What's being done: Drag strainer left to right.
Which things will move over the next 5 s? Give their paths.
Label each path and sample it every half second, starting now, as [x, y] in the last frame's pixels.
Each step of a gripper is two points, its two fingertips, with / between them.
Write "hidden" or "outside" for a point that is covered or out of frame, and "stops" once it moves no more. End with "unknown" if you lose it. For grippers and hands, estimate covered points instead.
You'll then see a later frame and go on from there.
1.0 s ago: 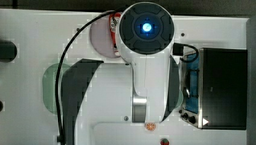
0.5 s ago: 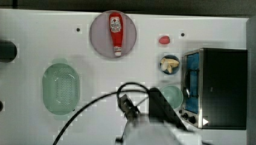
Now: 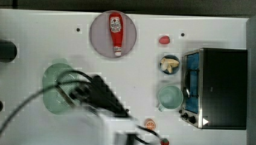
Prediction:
green oval strainer: [61, 89] [61, 89] [61, 89] [61, 89] [61, 89] [61, 89] [62, 88] [74, 88] [87, 87] [98, 84] [108, 84]
gripper: [108, 117]/[88, 92] [58, 110]/[48, 90] [45, 106]/[40, 87] [59, 95]/[57, 78] [71, 94]/[71, 78] [73, 93]/[74, 77] [73, 92]/[74, 76] [84, 95]/[85, 80] [100, 91]/[101, 75] [109, 89]/[109, 73] [121, 89]/[121, 73]

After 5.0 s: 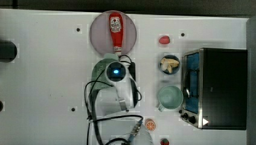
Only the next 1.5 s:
green oval strainer: [109, 84] [123, 85] [130, 86] [137, 87]
gripper: [123, 89]/[123, 73] [139, 93]/[139, 77] [145, 92]/[144, 76] [147, 94]/[146, 78]

